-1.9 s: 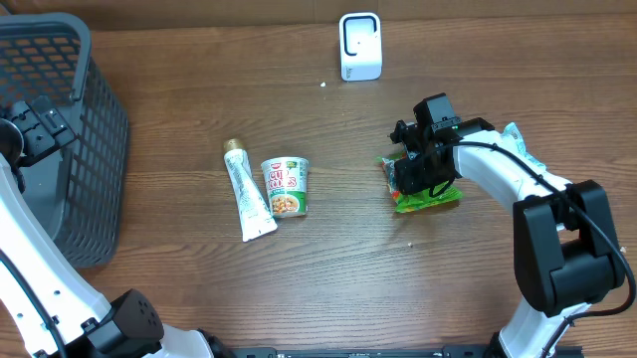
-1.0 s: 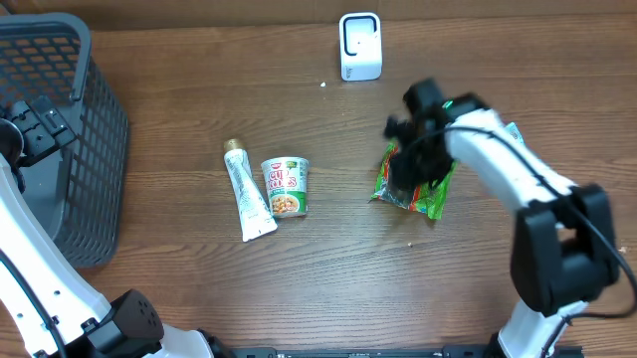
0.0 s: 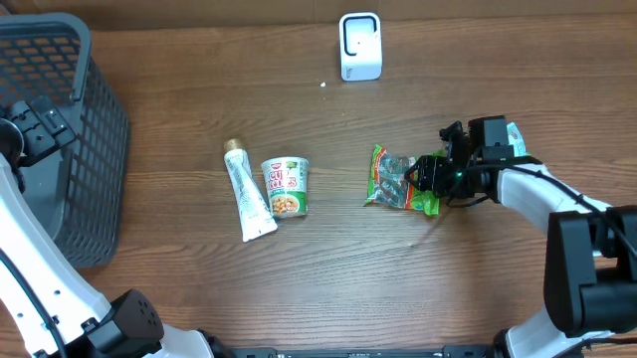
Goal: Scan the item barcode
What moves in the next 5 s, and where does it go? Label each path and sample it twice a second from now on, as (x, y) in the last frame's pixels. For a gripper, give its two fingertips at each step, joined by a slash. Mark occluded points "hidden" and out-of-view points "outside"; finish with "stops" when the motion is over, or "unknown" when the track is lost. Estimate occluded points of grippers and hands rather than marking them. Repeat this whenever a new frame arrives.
green snack bag: (403, 181) (399, 193) (402, 144) (410, 109) (417, 81) (415, 78) (413, 88) hidden (374, 6) (369, 8) (363, 11)
right gripper: (406, 175)/(414, 185) (412, 191)/(417, 196) (415, 132)/(419, 137) (428, 101)/(432, 106) (439, 75)/(443, 80) (432, 73)/(436, 78) (413, 85)/(417, 92) (374, 15)/(380, 20) (362, 10)/(368, 14) (358, 11)/(364, 15) (353, 13)/(359, 16)

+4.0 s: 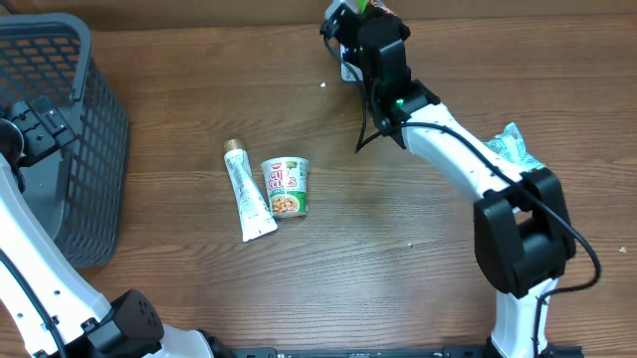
green snack bag: (374, 6) (369, 8) (363, 11) (358, 13) (354, 60) (455, 97) (508, 130) (537, 159) (546, 169) stops
right gripper: (362, 10)/(368, 14) (358, 11)/(364, 15) (353, 13)/(359, 16) (349, 14)/(355, 17) (366, 48)/(372, 55) (472, 87)/(477, 93) (522, 114)/(530, 121) (548, 120)/(563, 133) (518, 67)/(547, 93) (359, 88)/(378, 102) (286, 158)/(296, 165)

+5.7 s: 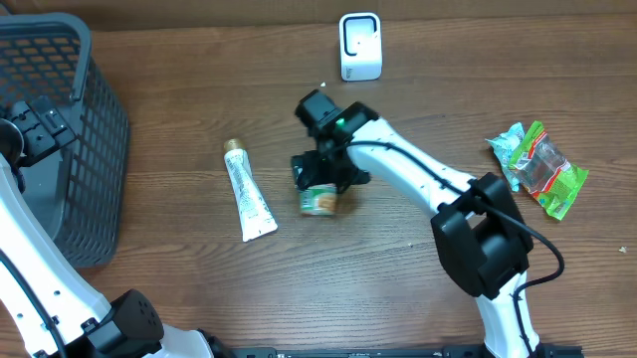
cup noodles: (317, 186) (355, 178) (347, 170) (344, 172) (347, 146) (353, 123) (362, 118) hidden hidden hidden hidden
right gripper: (298, 183)/(335, 187) (336, 167)/(374, 169) (331, 150)/(366, 155) (326, 157)/(362, 164) (330, 130)/(345, 142) (335, 107)/(349, 120) (337, 104)/(354, 117) (340, 82)/(358, 93) (342, 48)/(361, 55) (344, 15)/(364, 18) (346, 2)/(366, 4)

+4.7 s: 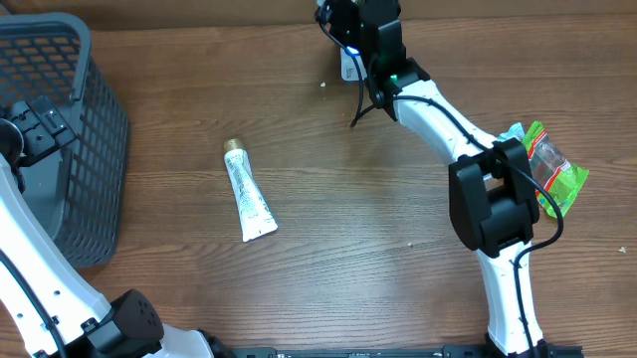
cup noodles: hidden hidden (356, 3) (366, 35) (451, 60) (506, 83) (508, 102) stops
right gripper: (345, 1)/(365, 3) (346, 3)/(366, 5) (346, 4)/(366, 7) (349, 29)/(366, 40) (433, 45)/(447, 65) (490, 65)/(509, 89) (454, 97)/(479, 121) (360, 130)/(384, 149) (267, 162)/(290, 176) (244, 195)/(269, 201) (254, 202)/(268, 205)

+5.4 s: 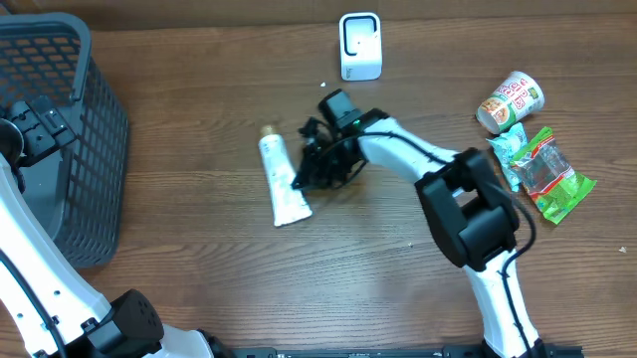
white tube with gold cap: (282, 178) (310, 172) (297, 171) (285, 170) (305, 169) (337, 140) (379, 76) (398, 27) (392, 14) (391, 19) (391, 20)
right gripper: (293, 184)/(300, 187) (299, 170)/(320, 172) (290, 169)/(308, 173) (282, 168)/(296, 174) (303, 168)/(312, 172) (336, 145)/(342, 150) (378, 83)/(384, 89) (387, 24)/(394, 30) (378, 8)/(385, 14) (378, 14)/(385, 19) (380, 16)/(387, 21)

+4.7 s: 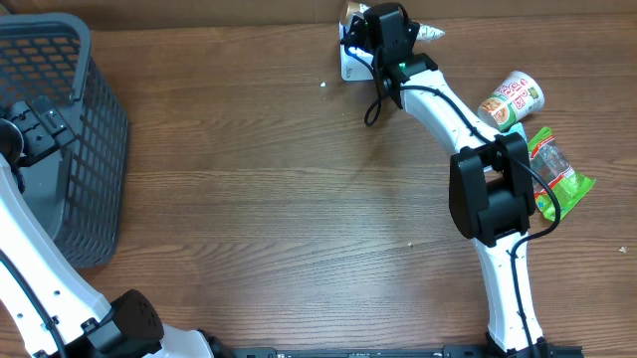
white tube with gold cap: (393, 23) (390, 19) (439, 44) (514, 112) (520, 139) (549, 124) stops
right gripper: (381, 18)/(388, 23) (380, 14)/(387, 19) (426, 35)/(433, 42) (510, 99)/(516, 108) (527, 130)/(533, 140) (526, 99)/(544, 122) (494, 137)/(518, 176) (486, 161)/(512, 215) (501, 117)/(513, 180) (459, 196)/(523, 178) (453, 204)/(513, 186)

